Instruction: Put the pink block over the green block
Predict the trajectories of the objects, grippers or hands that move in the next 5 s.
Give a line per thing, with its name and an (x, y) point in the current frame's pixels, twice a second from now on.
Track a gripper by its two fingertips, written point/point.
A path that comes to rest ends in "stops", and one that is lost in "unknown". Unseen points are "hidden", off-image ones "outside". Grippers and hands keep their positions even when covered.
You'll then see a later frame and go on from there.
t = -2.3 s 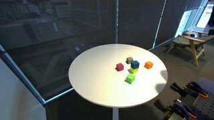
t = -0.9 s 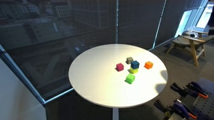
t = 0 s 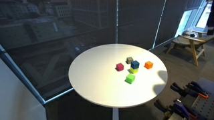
gripper: outside/(210, 36) (212, 34)/(204, 36) (198, 31)/(189, 34) (182, 32)/(174, 36) (168, 36)/(160, 39) (156, 39)/(148, 41) (149, 40)/(141, 43) (149, 40)/(141, 43) (149, 40)/(141, 43) (148, 40)/(140, 43) (143, 41)/(136, 44)

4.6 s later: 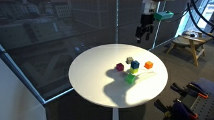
gripper: (147, 40)/(139, 43) (142, 41)/(135, 44) (138, 43)/(130, 47) (134, 46)/(126, 49) (133, 48)/(124, 51) (132, 50)/(124, 54) (131, 54)/(123, 57) (130, 56)/(123, 59) (130, 56)/(123, 59) (130, 56)/(123, 59) (129, 57)/(121, 60)

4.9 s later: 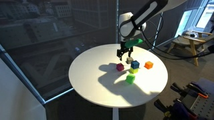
pink block: (120, 67) (120, 67) (120, 67) (120, 67) (120, 67) (120, 67) (121, 67) (121, 67) (121, 65) (121, 63) (120, 61)
gripper: (129, 57)/(121, 60) (128, 58)/(121, 61) (127, 59)/(120, 62) (126, 60)/(119, 63) (125, 61)/(118, 64) (125, 62)/(118, 65) (124, 63)/(118, 66) (123, 64)/(119, 65) (123, 62)/(119, 64) (123, 60)/(119, 62) (122, 58)/(118, 59)

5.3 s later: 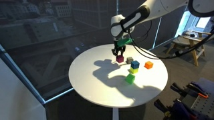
pink block: (120, 59) (121, 58) (123, 57) (124, 57) (125, 60) (125, 64) (125, 65) (125, 65) (125, 65) (125, 66) (124, 67)
gripper: (122, 56)/(118, 58) (122, 55)/(118, 57) (124, 54)/(121, 56) (125, 53)/(122, 56) (127, 56)/(123, 59) (126, 60)/(123, 63) (126, 61)/(123, 64) (127, 61)/(124, 64) (127, 61)/(124, 64) (126, 62)/(123, 65) (126, 63)/(122, 66)

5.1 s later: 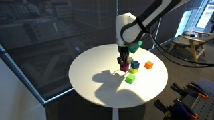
pink block: (124, 67) (128, 70) (131, 71) (133, 72) (134, 71) (133, 72) (132, 73) (131, 73) stops
gripper: (126, 63)/(123, 66) (129, 65)/(126, 69) (133, 67)/(130, 71) (134, 66)/(132, 70) (135, 66)/(132, 70) (135, 68)/(132, 71) (133, 68)/(130, 72) (132, 68)/(129, 72) (132, 69)/(129, 72) (132, 69)/(129, 72) (132, 67)/(128, 73)

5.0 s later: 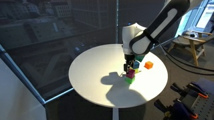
gripper: (132, 67)/(128, 73) (132, 66)/(127, 72) (131, 63)/(125, 69) (133, 62)/(126, 67) (135, 62)/(127, 67) (135, 63)/(127, 67) (135, 63)/(127, 68) (135, 60)/(127, 64) (136, 53)/(128, 57) (140, 49)/(130, 52) (145, 49)/(135, 52)

